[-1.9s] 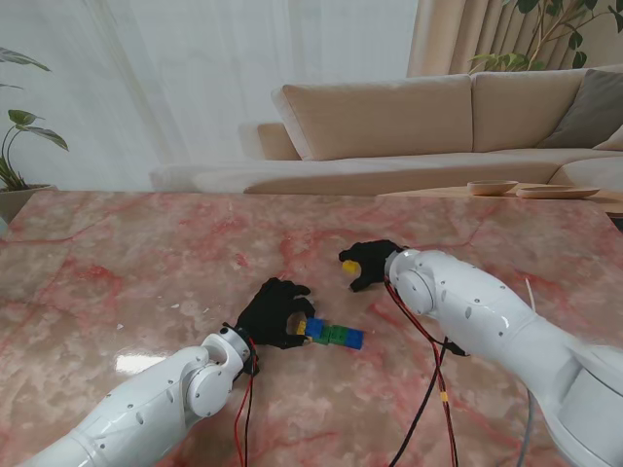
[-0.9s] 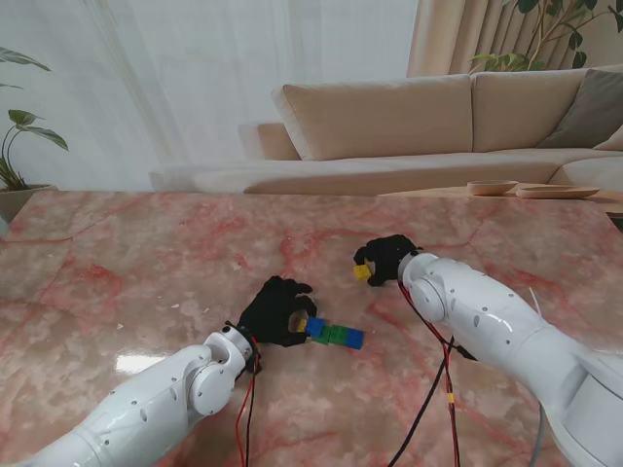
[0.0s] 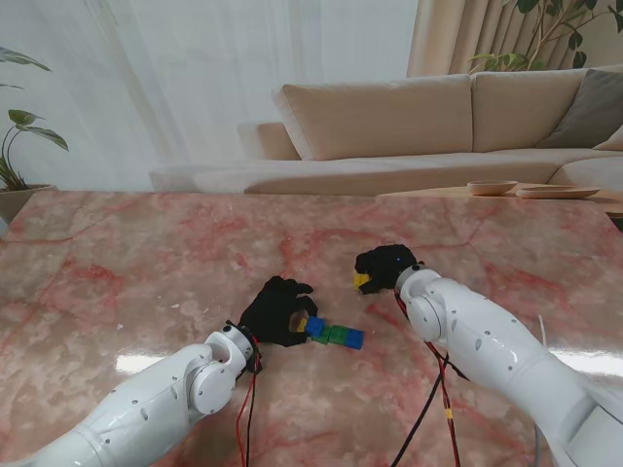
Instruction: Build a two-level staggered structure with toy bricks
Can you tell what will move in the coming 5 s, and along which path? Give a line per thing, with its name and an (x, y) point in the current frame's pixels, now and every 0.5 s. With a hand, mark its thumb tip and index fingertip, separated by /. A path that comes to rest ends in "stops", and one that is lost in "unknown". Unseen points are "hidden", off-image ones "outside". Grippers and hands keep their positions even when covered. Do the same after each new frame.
yellow toy brick: (362, 281) (364, 290) (357, 301) (345, 315) (337, 323) (335, 327) stops
right hand: (361, 289)/(359, 270) (359, 299)/(363, 279) (351, 311)/(358, 292) (341, 324)/(347, 305) (333, 333)/(340, 313) (332, 337)/(338, 318) (330, 338)/(337, 319) (331, 339)/(337, 320) (330, 340)/(336, 320) (329, 339)/(335, 319) (326, 340)/(332, 311)

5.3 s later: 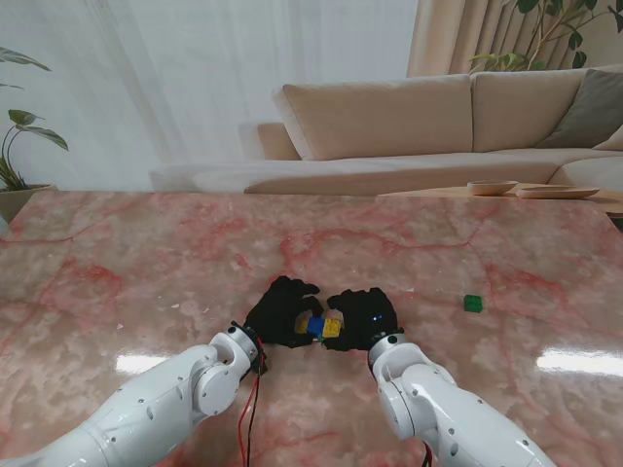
right hand: (324, 342)/(329, 304) (328, 323)/(330, 304) (327, 329)/(330, 320) (326, 331)/(329, 321) (325, 333)/(328, 321) (327, 333)/(330, 324) (331, 324)/(335, 310) (344, 314)/(350, 294) (379, 308)/(387, 281) (413, 302)/(423, 269) (445, 306)/(455, 266)

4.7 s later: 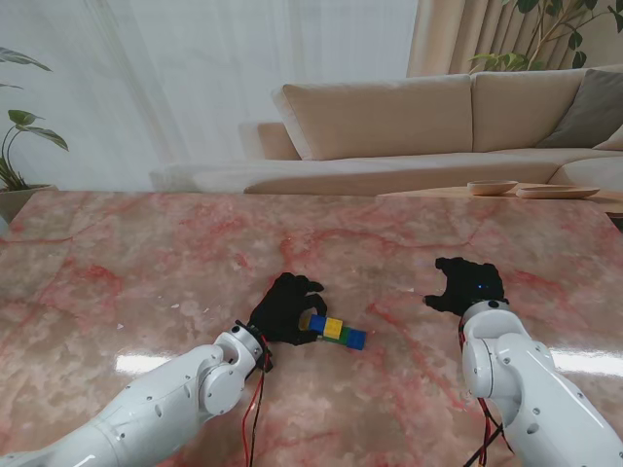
green toy brick: hidden (473, 304) (473, 304) (473, 304) (473, 303) (473, 303) (472, 305) (447, 302) (415, 299) (385, 314) (362, 328)
right hand: (426, 300)/(437, 265) (457, 310)/(465, 268) (478, 312)/(475, 270) (472, 316)/(475, 280) (474, 313)/(475, 289) (473, 313)/(474, 293) (470, 316)/(470, 294) (445, 312)/(446, 291) (411, 310)/(415, 288) (382, 325)/(385, 303) (360, 338)/(362, 316)

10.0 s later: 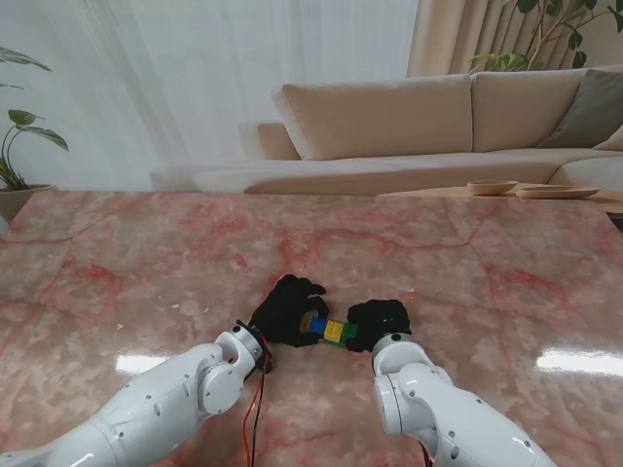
left hand: (320, 339)/(324, 316) (320, 339)/(324, 316) (320, 339)/(324, 316) (320, 339)/(324, 316) (320, 339)/(324, 316) (320, 339)/(324, 316) (320, 339)/(324, 316) (319, 339)/(322, 317) (315, 342)/(317, 312) (308, 345)/(311, 304) (301, 339)/(303, 295)
right hand: (348, 344)/(351, 322) (347, 346)/(351, 323) (344, 350)/(350, 319) (341, 343)/(350, 314) (341, 328)/(351, 313) stops

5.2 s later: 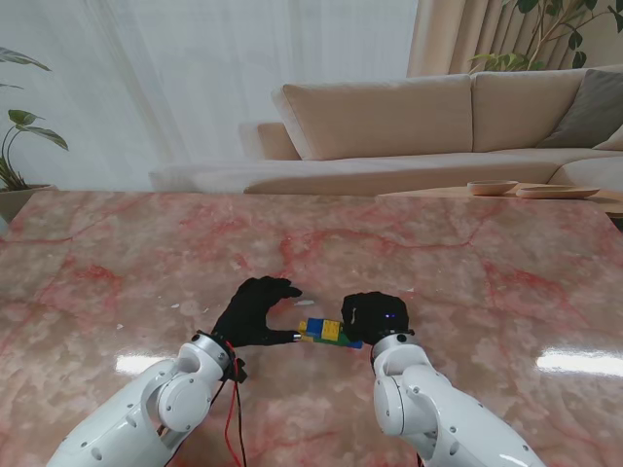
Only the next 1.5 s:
left hand: (299, 337)/(300, 293) (292, 323)/(289, 281) (278, 311)/(274, 271) (271, 307)/(268, 270)
right hand: (344, 327)/(348, 320) (336, 306)/(346, 293) (344, 303)/(347, 266) (359, 303)/(356, 261)

